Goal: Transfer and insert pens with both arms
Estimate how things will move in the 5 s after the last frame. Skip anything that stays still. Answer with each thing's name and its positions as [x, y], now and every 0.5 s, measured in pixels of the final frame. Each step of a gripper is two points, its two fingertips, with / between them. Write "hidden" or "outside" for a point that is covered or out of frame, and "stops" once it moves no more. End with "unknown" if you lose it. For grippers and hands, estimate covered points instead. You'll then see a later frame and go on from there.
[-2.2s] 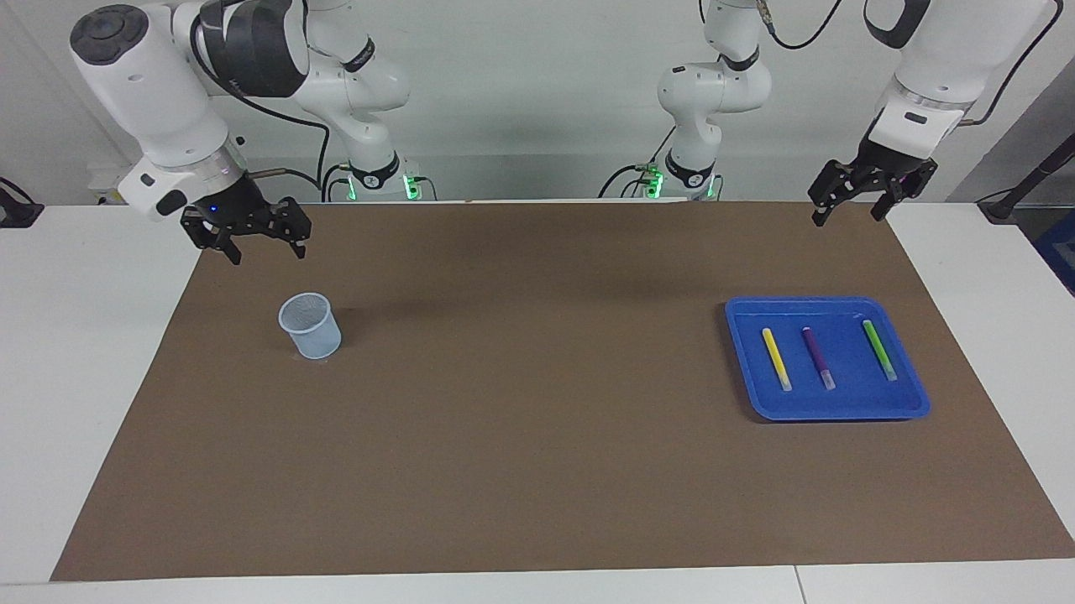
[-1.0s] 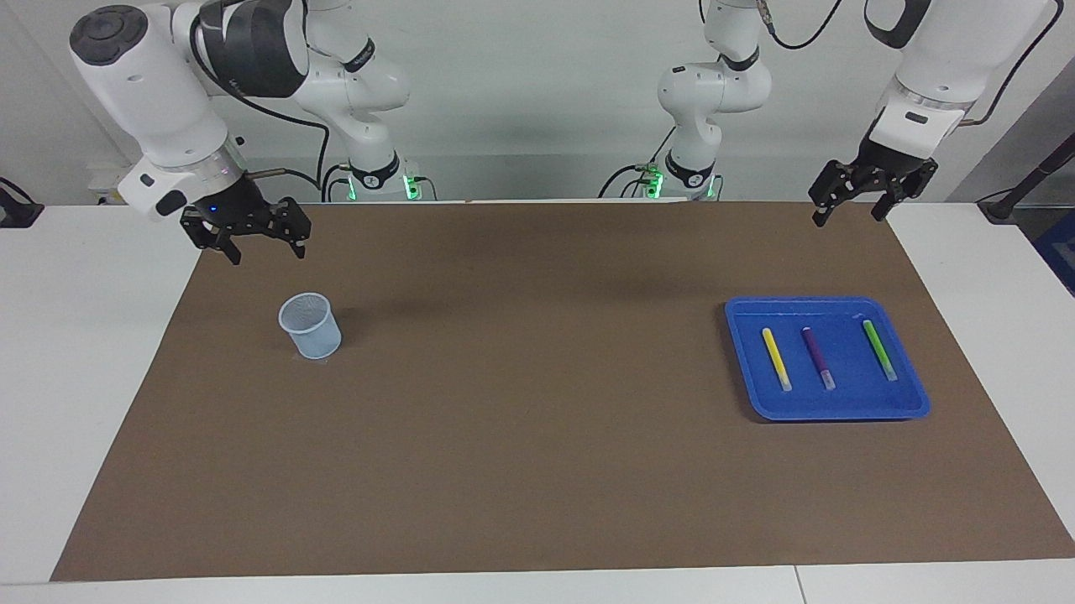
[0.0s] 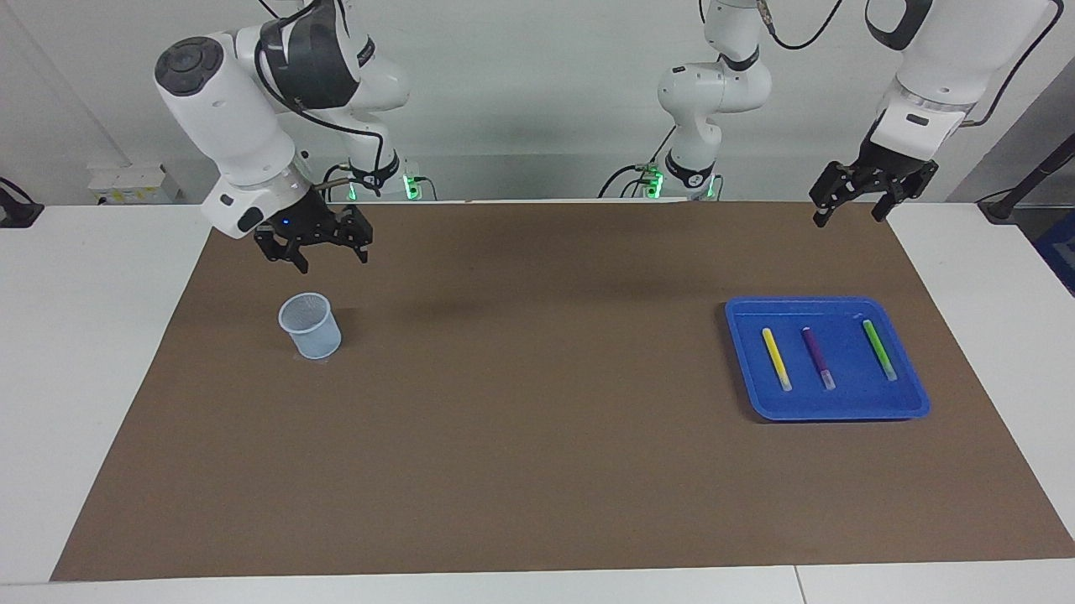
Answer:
yellow pen: [776, 359] [776, 359] [776, 359] [776, 359] [776, 359] [776, 359] [776, 359] [778, 359] [782, 355] [778, 338] [735, 314]
robot's left gripper: [822, 222]/[877, 216] [813, 248]/[864, 240] [802, 278]/[850, 270] [795, 317]/[841, 310] [782, 349]/[826, 342] [770, 373]/[810, 367] [769, 376]/[800, 371] [780, 375]/[788, 374] [780, 374]/[788, 373] [790, 356]/[797, 354] [746, 330]/[750, 325]
robot's right gripper: [305, 269]/[361, 259] [359, 271]/[409, 263] [391, 273]/[439, 266] [428, 267]/[474, 261] [452, 260]/[496, 255] [456, 258]/[501, 254] [456, 259]/[501, 254] [459, 257]/[504, 253] [465, 255]/[510, 250] stops

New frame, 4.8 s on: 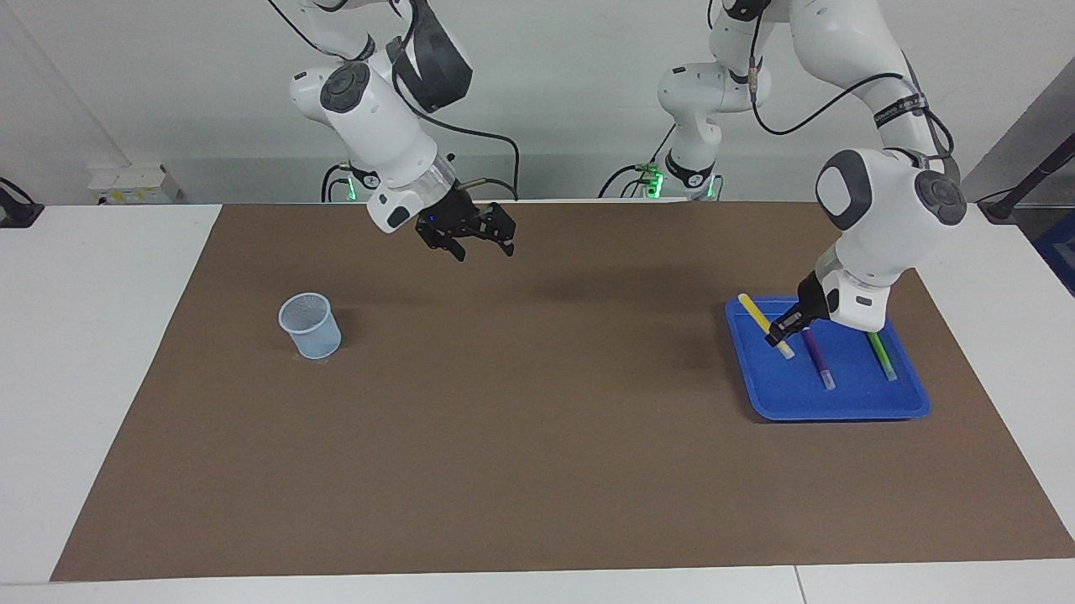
yellow pen: [766, 325] [697, 301] [661, 272] [644, 256] [641, 251] [640, 249] [639, 248] [638, 248] [623, 256] [575, 265] [421, 275]
robot's left gripper: [774, 343]/[780, 339] [709, 317]/[711, 311] [674, 291]/[674, 284] [655, 270]/[654, 263] [651, 267]/[650, 259] [651, 264]/[650, 257] [650, 264]/[649, 256] [649, 264]/[648, 254] [646, 262]/[646, 243] [673, 260]/[689, 251] [755, 268]/[776, 265]
robot's right gripper: [465, 258]/[510, 253] [470, 253]/[516, 245] [529, 245]/[572, 230] [591, 243]/[633, 226] [606, 242]/[642, 227] [614, 250]/[637, 241] [623, 249]/[631, 246] [623, 249]/[631, 246] [603, 261]/[611, 258] [533, 273]/[542, 269] [402, 284]/[411, 279]

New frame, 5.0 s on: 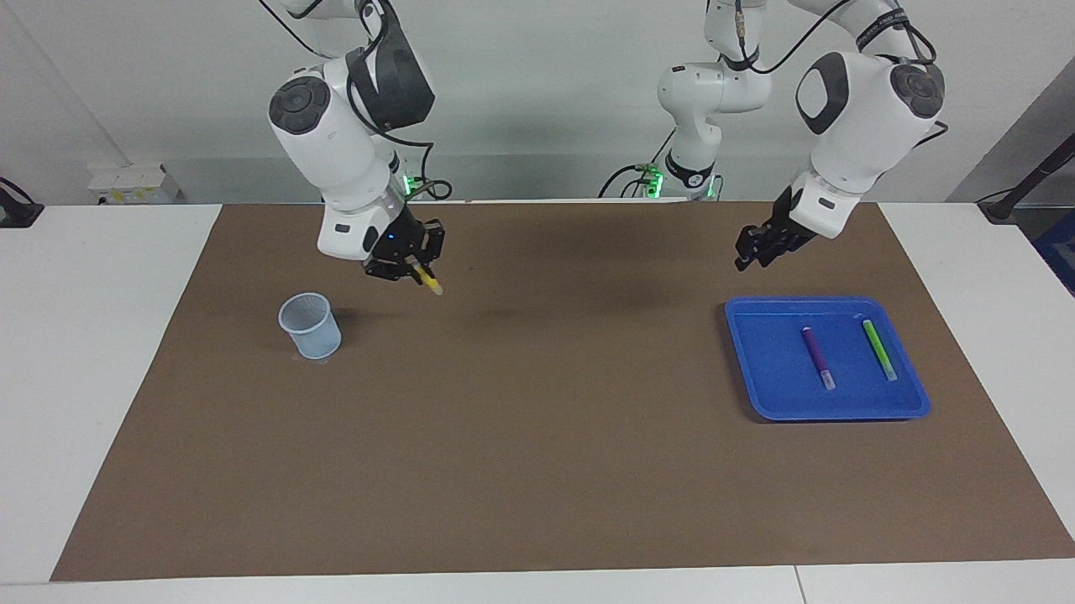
yellow pen: [423, 275] [356, 283] [298, 303] [295, 302] [308, 329] [312, 337] stops
purple pen: [818, 357] [818, 357] [818, 357] [818, 357] [818, 357] [818, 357] [818, 357] [804, 341] [778, 325] [711, 300] [689, 293]
robot's left gripper: [751, 268]/[772, 264] [815, 283]/[838, 281] [828, 317]/[851, 316] [824, 349]/[847, 348] [817, 365]/[840, 364] [820, 372]/[830, 372] [820, 369]/[827, 368] [806, 354]/[814, 353] [769, 330]/[774, 326] [712, 315]/[714, 309] [689, 301]/[688, 294]
robot's right gripper: [407, 283]/[416, 279] [322, 302]/[331, 296] [295, 307]/[303, 301] [288, 303]/[297, 298] [281, 307]/[310, 290] [324, 296]/[354, 280] [374, 286]/[403, 274] [403, 280]/[431, 271] [499, 268]/[525, 262] [541, 263]/[565, 259] [595, 255]/[617, 250]

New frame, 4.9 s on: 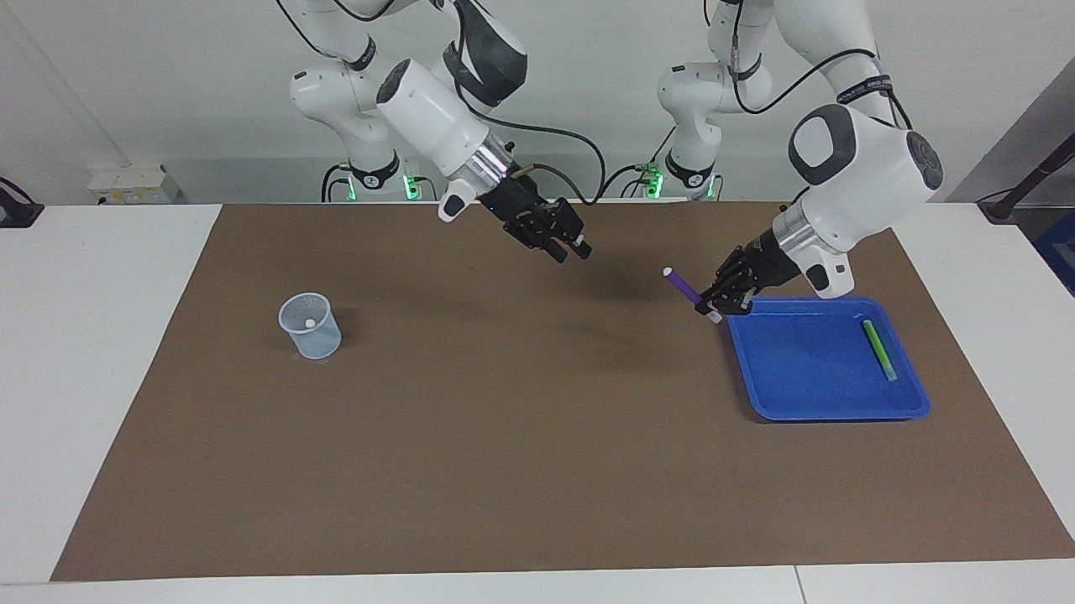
purple pen: [692, 295] [676, 280] [667, 269] [668, 266] [670, 265] [643, 274] [604, 286] [474, 281] [342, 283] [304, 290] [300, 308]
robot's left gripper: [693, 305]/[693, 297] [679, 288]/[678, 281] [679, 282]/[678, 275] [679, 280]/[678, 273] [680, 279]/[679, 271] [681, 282]/[679, 266] [688, 281]/[692, 260] [760, 282]/[779, 274] [811, 291]/[838, 288] [842, 325]/[871, 324] [853, 345]/[883, 346]
robot's right gripper: [585, 258]/[607, 254] [631, 251]/[655, 245] [641, 260]/[662, 255] [646, 259]/[662, 255] [653, 256]/[661, 254] [651, 259]/[659, 257] [594, 283]/[603, 281] [481, 278]/[491, 274] [316, 287]/[326, 281] [294, 290]/[304, 284] [291, 299]/[301, 293]

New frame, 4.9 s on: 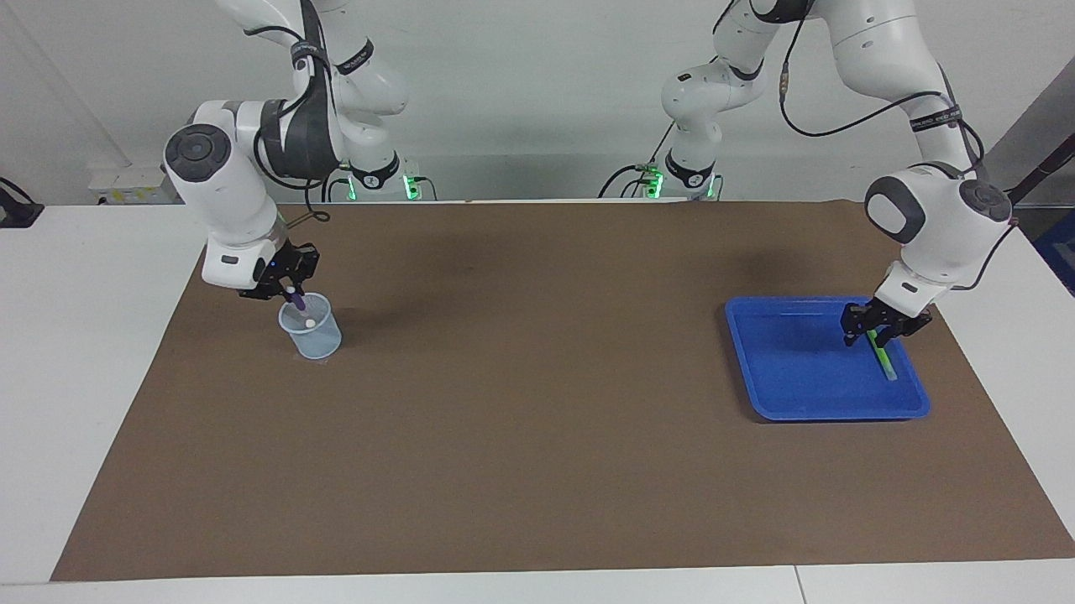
purple pen: [297, 302] [314, 334] stops
green pen: [878, 349] [878, 349] [878, 349] [878, 349] [878, 349] [877, 349] [874, 349] [866, 349] [841, 348] [805, 343] [758, 333]
robot's left gripper: [850, 343]/[879, 343] [858, 353]/[888, 354] [865, 357]/[896, 358] [868, 360]/[898, 361] [866, 361]/[895, 363] [861, 363]/[891, 364] [868, 364]/[887, 365] [873, 364]/[882, 365] [844, 368]/[852, 367] [815, 359]/[819, 355] [765, 348]/[765, 341]
robot's right gripper: [289, 299]/[299, 294] [289, 301]/[314, 288] [335, 296]/[359, 282] [381, 286]/[405, 275] [418, 282]/[442, 273] [451, 274]/[476, 268] [476, 271]/[500, 268] [503, 269]/[525, 268] [530, 273]/[551, 274] [565, 278]/[584, 279] [568, 276]/[588, 278]

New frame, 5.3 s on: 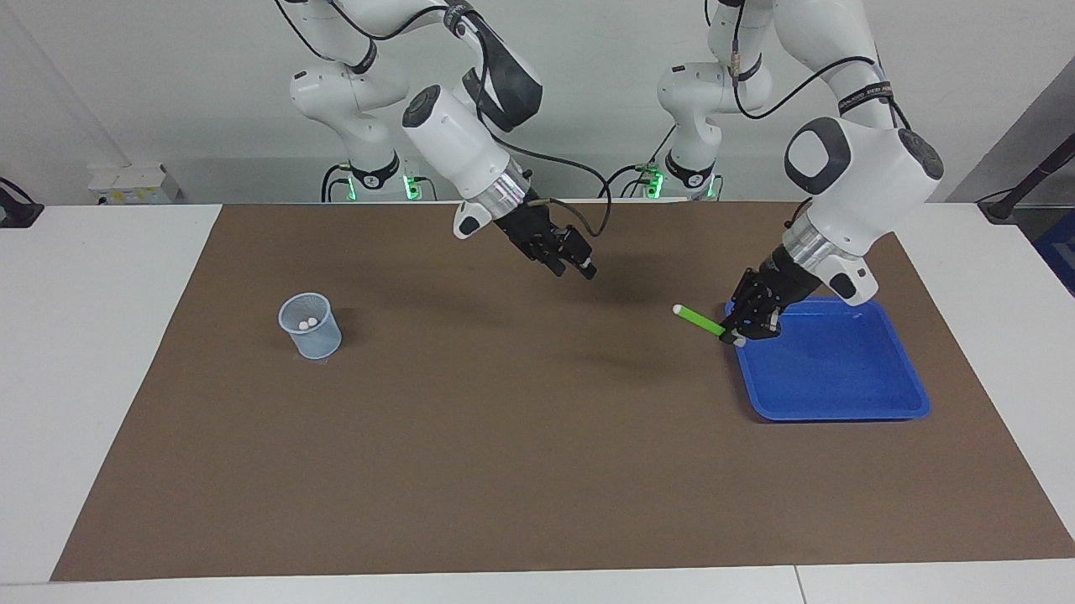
green pen: [709, 325] [677, 308] [651, 292] [647, 287] [647, 285] [634, 288] [613, 292] [523, 271] [356, 268] [306, 288] [307, 292]
robot's left gripper: [729, 341]/[727, 334] [678, 320]/[677, 312] [667, 308]/[666, 300] [661, 303]/[661, 296] [661, 302]/[661, 295] [661, 302]/[661, 295] [656, 304]/[658, 283] [652, 291]/[662, 271] [684, 272]/[709, 268] [734, 275]/[759, 276] [780, 268]/[829, 269]
robot's right gripper: [564, 274]/[591, 276] [620, 250]/[642, 248] [618, 271]/[642, 268] [620, 275]/[640, 272] [626, 275]/[638, 273] [628, 274]/[636, 273] [601, 283]/[609, 282] [479, 258]/[489, 256] [319, 263]/[330, 259] [295, 289]/[304, 283] [302, 289]/[311, 284]

